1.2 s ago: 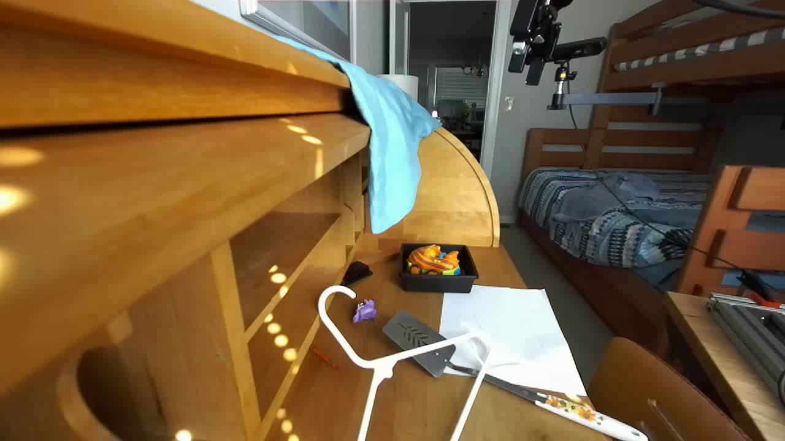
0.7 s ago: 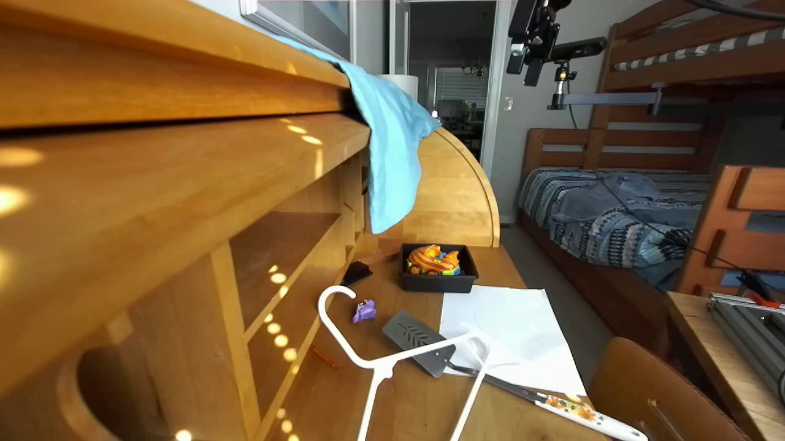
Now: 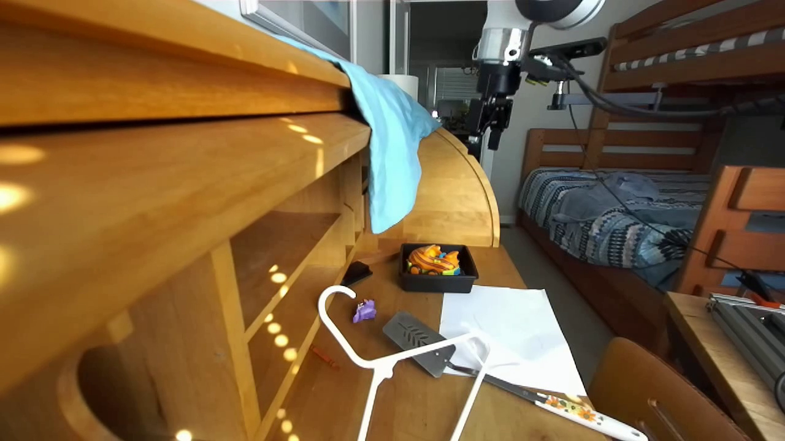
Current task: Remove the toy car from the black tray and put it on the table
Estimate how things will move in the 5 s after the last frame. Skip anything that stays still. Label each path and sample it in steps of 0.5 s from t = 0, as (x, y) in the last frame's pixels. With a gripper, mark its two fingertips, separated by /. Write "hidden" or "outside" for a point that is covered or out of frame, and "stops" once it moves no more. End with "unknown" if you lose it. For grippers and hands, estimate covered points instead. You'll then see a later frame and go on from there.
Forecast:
gripper: (492, 149)/(474, 155) (483, 188)/(464, 198) (482, 191)/(463, 202) (475, 233)/(458, 250) (458, 245)/(440, 263) (455, 244)/(438, 263) (452, 241)/(435, 259) (435, 241)/(417, 258) (441, 249)/(423, 265) stops

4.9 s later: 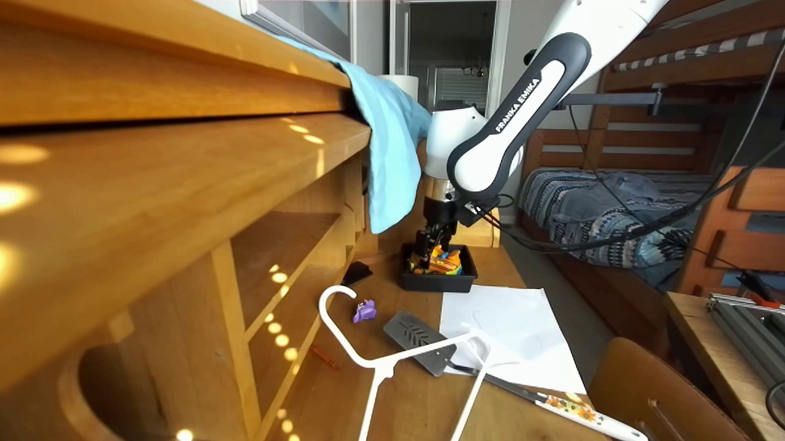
orange toy car: (437, 261) (445, 250) (449, 244) (453, 257) (460, 275) (466, 294) (461, 295) (451, 297) (443, 299) stops
spatula with floral handle: (503, 377) (503, 377) (503, 377) (503, 377) (503, 377) (503, 377) (501, 377) (490, 374) (481, 371) stops
gripper: (443, 253)/(426, 266) (455, 246)/(439, 260) (456, 227)/(439, 243) (456, 237)/(444, 258) (458, 258)/(458, 284) (464, 277)/(468, 304) (458, 279)/(459, 305) (450, 278)/(449, 305) (445, 280)/(446, 310) (473, 257)/(470, 285) (498, 243)/(505, 263)

